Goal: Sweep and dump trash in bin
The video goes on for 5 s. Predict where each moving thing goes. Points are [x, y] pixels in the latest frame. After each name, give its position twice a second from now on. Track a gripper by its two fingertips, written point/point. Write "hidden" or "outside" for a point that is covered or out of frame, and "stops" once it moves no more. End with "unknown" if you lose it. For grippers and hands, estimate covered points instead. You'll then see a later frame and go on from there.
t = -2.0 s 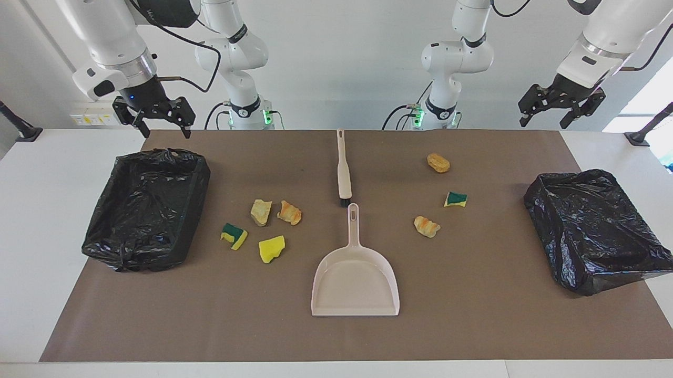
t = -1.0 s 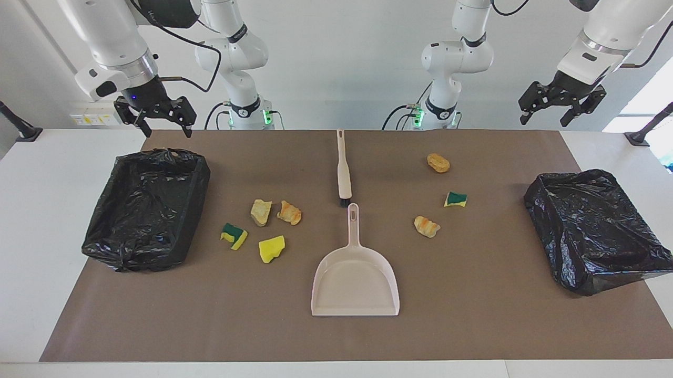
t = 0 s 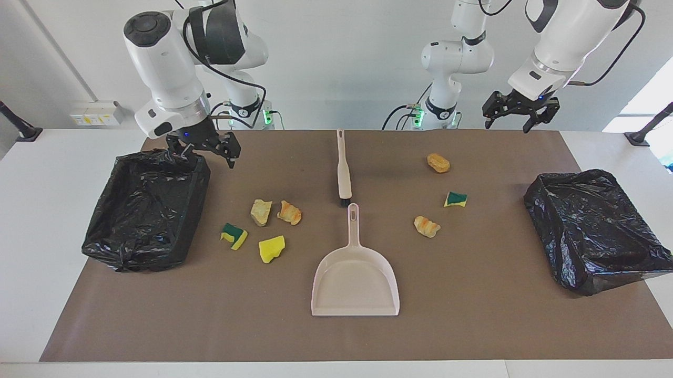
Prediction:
pale pink dustpan: [354, 275] [354, 275] [354, 275] [354, 275] [354, 275] [354, 275] [353, 277] [349, 270] [344, 240] [347, 222] [354, 216]
beige hand brush: [344, 172] [344, 172] [344, 172] hidden hidden hidden hidden [390, 164] [425, 149] [443, 143] [442, 151]
robot's left gripper: [489, 126]/[524, 130] [429, 128]/[461, 132] [364, 133]/[392, 135] [332, 139]/[357, 141] [332, 149]/[357, 150] [339, 152]/[350, 153] [352, 152]/[359, 151] [383, 139]/[390, 137] [407, 127]/[412, 122] [419, 120]/[424, 114] [417, 138]/[421, 133]
robot's right gripper: [196, 164]/[231, 166] [247, 208]/[280, 213] [305, 229]/[336, 233] [326, 229]/[357, 231] [329, 229]/[359, 228] [337, 222]/[366, 219] [346, 222]/[356, 220] [329, 223]/[340, 221] [290, 198]/[299, 191] [291, 201]/[296, 192] [301, 207]/[303, 199]

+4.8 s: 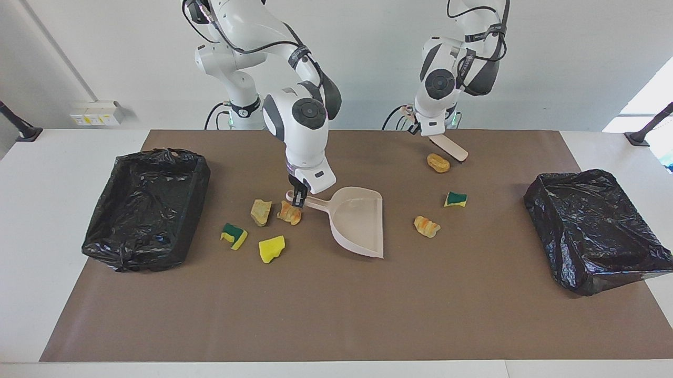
pale pink dustpan: [352, 218] [356, 212] [362, 205] [362, 205] [360, 205] [357, 209] [354, 214] [351, 218] [351, 218] [351, 218] [345, 216]
beige hand brush: [444, 144] [439, 166] [441, 183] [418, 185] [378, 187] [377, 193] [410, 210] [431, 225] [389, 214] [367, 199] [386, 176]
brown bread roll: [439, 163] [429, 174] [425, 186] [403, 185] [364, 185] [356, 188] [356, 193] [356, 197] [356, 197] [351, 196] [345, 195]
green and yellow sponge wedge: [455, 200] [455, 200] [450, 213] [418, 218] [390, 229] [367, 227] [364, 232] [361, 236] [360, 236] [344, 229] [336, 227]
striped croissant: [427, 227] [427, 227] [427, 227] [418, 231] [413, 234] [413, 234] [413, 234] [410, 233] [371, 219] [348, 213] [343, 212]
robot's left gripper: [418, 130]/[422, 125] [415, 155]/[419, 150] [420, 169]/[425, 165] [403, 165]/[409, 164] [366, 159]/[373, 159] [377, 166]/[384, 168] [416, 182]/[424, 185] [436, 197]/[444, 199] [392, 185]/[399, 188] [372, 172]/[379, 175] [397, 151]/[405, 153]
robot's right gripper: [299, 207]/[301, 199] [307, 204]/[308, 195] [312, 194]/[314, 185] [313, 194]/[315, 185] [311, 195]/[312, 186] [307, 197]/[309, 189] [298, 208]/[300, 199] stops

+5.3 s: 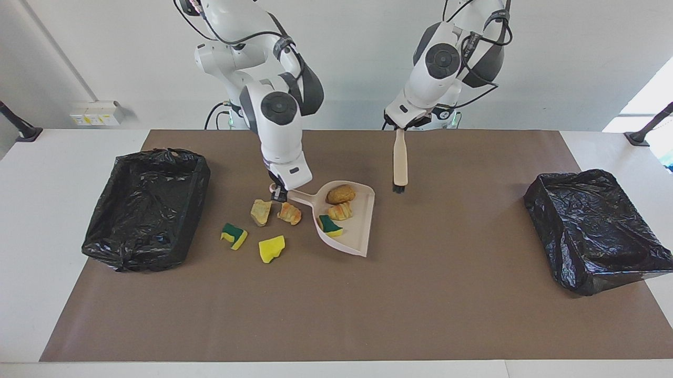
pale pink dustpan: [341, 215] [249, 191] [164, 176] [126, 176] [105, 179] [99, 179] [97, 180] [99, 180] [104, 176] [111, 169] [155, 165]
beige hand brush: [400, 160] [377, 140] [367, 142] [363, 145] stops
brown bread roll: [341, 194] [258, 167] [178, 154] [146, 156] [133, 160] [146, 171] [153, 181] stops
green and yellow sponge wedge: [330, 226] [236, 203] [149, 187] [117, 185] [108, 189] [108, 190] [109, 192] [123, 195] [135, 192] [146, 204] [148, 205]
striped croissant: [340, 211] [253, 186] [169, 172] [142, 173] [137, 179] [173, 183] stops
robot's left gripper: [396, 128]/[404, 129] [369, 111]/[376, 111] [362, 120]/[368, 120] [361, 125]/[367, 125] [357, 123]/[380, 123] [374, 123]/[400, 121] [417, 130]/[448, 128] [455, 130]/[490, 129] [480, 136]/[515, 137] [486, 136]/[522, 138] [488, 133]/[524, 135]
robot's right gripper: [283, 200]/[287, 191] [190, 174]/[195, 164] [92, 152]/[100, 143] [38, 148]/[45, 139] [27, 158]/[32, 148] [19, 159]/[23, 149] [22, 157]/[26, 146] [25, 156]/[29, 145] [42, 142]/[47, 130] [42, 135]/[48, 123] [92, 108]/[103, 100]

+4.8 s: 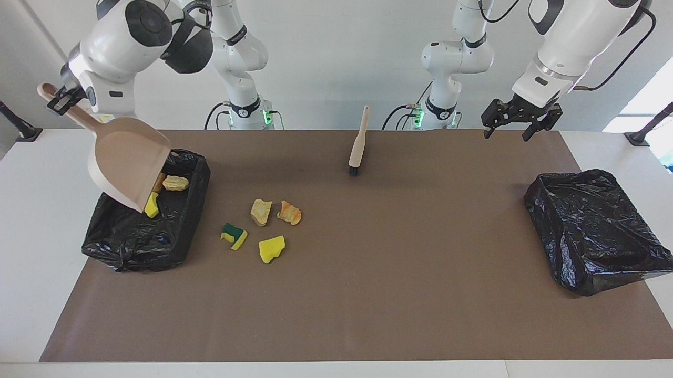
pale pink dustpan: [124, 158] [216, 179] [285, 213] [348, 248] [385, 256] [385, 263] stops
robot's left gripper: [488, 135]/[524, 138] [499, 125]/[534, 126] [502, 121]/[537, 121] stops
robot's right gripper: [55, 108]/[65, 99] [173, 121]/[185, 117] [279, 155]/[291, 154] [352, 189]/[363, 189] [379, 201]/[389, 201] [376, 210]/[386, 209] [369, 210]/[391, 208] [353, 183]/[384, 180] [350, 121]/[378, 121] [348, 121]/[372, 122] [354, 124]/[377, 126]

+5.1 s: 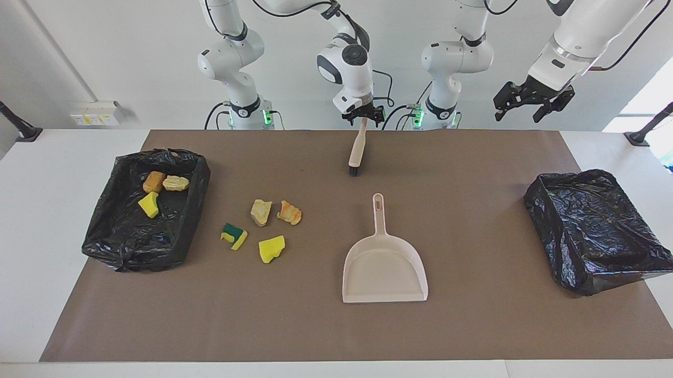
pale pink dustpan: [384, 265] [384, 265] [384, 265] [384, 265] [384, 265] [384, 265] [384, 265] [384, 265] [391, 267] [418, 270] [425, 245]
beige hand brush: [359, 145] [362, 145] [347, 150] [278, 176] [237, 209] [226, 231] [262, 223] [275, 216] [253, 192] [262, 192] [284, 196]
pale bread chunk: [261, 212] [261, 212] [261, 212] [261, 212] [261, 212] [262, 212] [271, 205] [282, 202] [282, 202] [283, 201] [302, 203]
orange croissant piece: [289, 213] [289, 213] [289, 213] [289, 213] [289, 213] [290, 213] [294, 211] [304, 206] [304, 206] [304, 206] [322, 209]
green and yellow sponge piece: [233, 236] [233, 236] [233, 236] [233, 236] [233, 236] [237, 235] [270, 225] [290, 223] [288, 224] [288, 224] [300, 226]
yellow sponge piece: [271, 248] [271, 248] [271, 248] [271, 248] [271, 248] [272, 248] [283, 246] [298, 244] [297, 244] [297, 244] [302, 246]
robot's left gripper: [500, 118]/[535, 119] [500, 118]/[536, 119] [503, 117]/[539, 117] [498, 122]/[535, 123] [450, 158]/[485, 158] [400, 195]/[432, 195] [369, 218]/[398, 217] [367, 223]/[395, 222] [378, 227]/[388, 226] [426, 226]/[436, 229] [452, 207]/[460, 214]
robot's right gripper: [354, 124]/[377, 126] [364, 126]/[370, 126] [348, 124]/[355, 125] [273, 146]/[282, 146] [216, 180]/[225, 179] [211, 200]/[219, 199] [253, 192]/[261, 191] [268, 186]/[276, 185] [253, 157]/[261, 158] [262, 162]/[270, 163] [292, 173]/[300, 174]

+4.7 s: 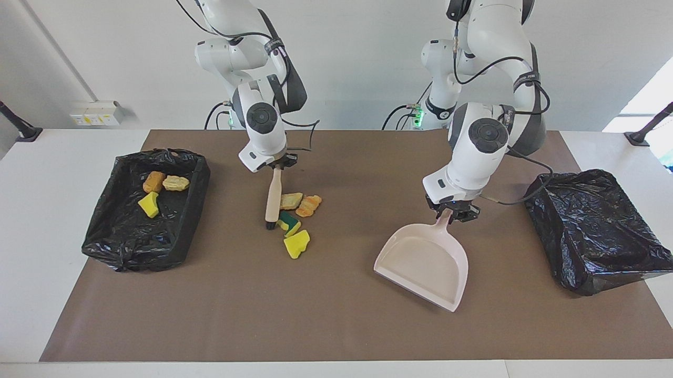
pale pink dustpan: [425, 260] [425, 235] [417, 215] [402, 206] [393, 206] stops
beige hand brush: [274, 195] [290, 196] [288, 200] [268, 214] [272, 228] [299, 220] [338, 198] [354, 188] [349, 181] [328, 170] [338, 156]
pale bread chunk: [289, 201] [310, 205] [323, 208] [323, 208] [323, 208] [324, 208] [357, 195] [373, 193] stops
orange croissant piece: [308, 206] [330, 212] [343, 215] [343, 215] [343, 215] [343, 215] [379, 204] [393, 204] [397, 207] stops
green and yellow sponge piece: [288, 224] [308, 228] [320, 230] [320, 230] [320, 230] [326, 231] [362, 218] [378, 217] [384, 218] stops
yellow sponge piece: [297, 244] [306, 248] [311, 250] [311, 250] [312, 250] [325, 249] [356, 233] [369, 229] [374, 229] stops
robot's left gripper: [439, 217]/[449, 221] [460, 206]/[467, 214] [453, 192]/[457, 200] [434, 185]/[438, 193] [426, 186]/[430, 194] stops
robot's right gripper: [275, 167]/[282, 168] [303, 174]/[310, 174] [278, 167]/[286, 167] [244, 192]/[252, 190] [250, 209]/[258, 206] [285, 196]/[292, 194] [331, 170]/[338, 169] [360, 160]/[367, 159] [348, 144]/[356, 143] [318, 143]/[326, 142] [336, 128]/[343, 128]

